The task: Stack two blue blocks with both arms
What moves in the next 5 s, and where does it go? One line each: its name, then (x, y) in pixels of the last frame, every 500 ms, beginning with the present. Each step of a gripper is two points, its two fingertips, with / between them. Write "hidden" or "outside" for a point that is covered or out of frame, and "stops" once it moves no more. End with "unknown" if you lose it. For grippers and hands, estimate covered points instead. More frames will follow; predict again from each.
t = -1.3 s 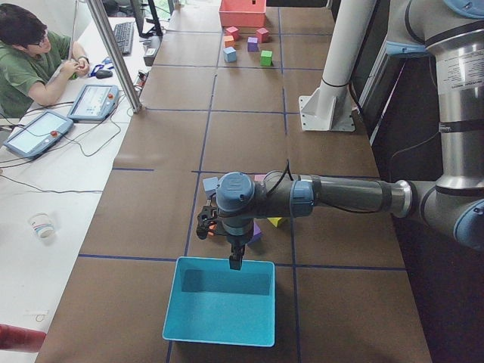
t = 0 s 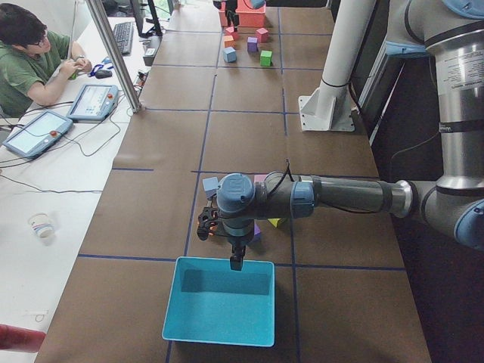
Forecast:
light blue block: (230, 54) (230, 54) (230, 54) (230, 54) (225, 64) (224, 76) (225, 88) (226, 101) (226, 108) stops
robot's left gripper: (239, 265)/(245, 237) (240, 265)/(245, 237) (240, 265)/(245, 237) (240, 265)/(245, 237) (240, 265)/(245, 237) (240, 265)/(245, 237) (240, 266)/(245, 238) (240, 266)/(245, 238) (240, 265)/(245, 238) (238, 262)/(244, 235) (224, 250)/(232, 224)
robot's right gripper: (236, 32)/(230, 26) (235, 48)/(229, 41) (235, 55)/(229, 48) (235, 58)/(229, 53) (228, 64)/(225, 60) (227, 89)/(227, 84) (228, 110)/(230, 104) (228, 112)/(230, 106) (227, 112)/(229, 102) (219, 94)/(221, 84) (220, 58)/(219, 49)

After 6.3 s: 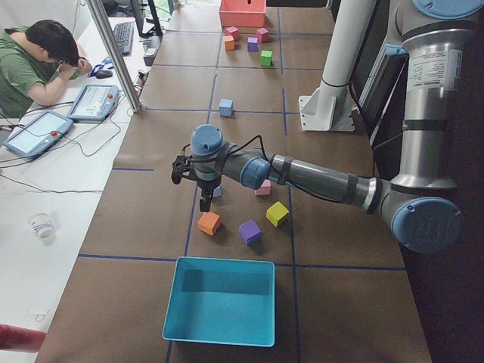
light blue block: (212, 188) (212, 188) (212, 188) (211, 185) (211, 182) (211, 166) (215, 117) (220, 105) (226, 100) stops
robot's left gripper: (207, 209)/(212, 186) (209, 195)/(208, 176) (209, 192)/(209, 174) (211, 195)/(211, 179) (212, 194)/(212, 183) (207, 169)/(208, 159) (212, 121)/(214, 113) (221, 102)/(224, 96) stops

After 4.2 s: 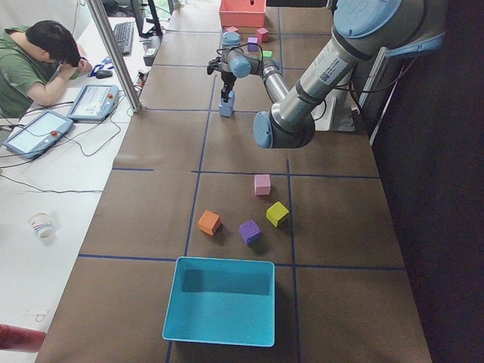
robot's left gripper: (226, 103)/(229, 97) (225, 103)/(229, 97) (221, 102)/(226, 93) (216, 101)/(222, 89) (213, 123)/(222, 110) (202, 182)/(216, 164) (227, 256)/(235, 229) (237, 278)/(242, 249) stops

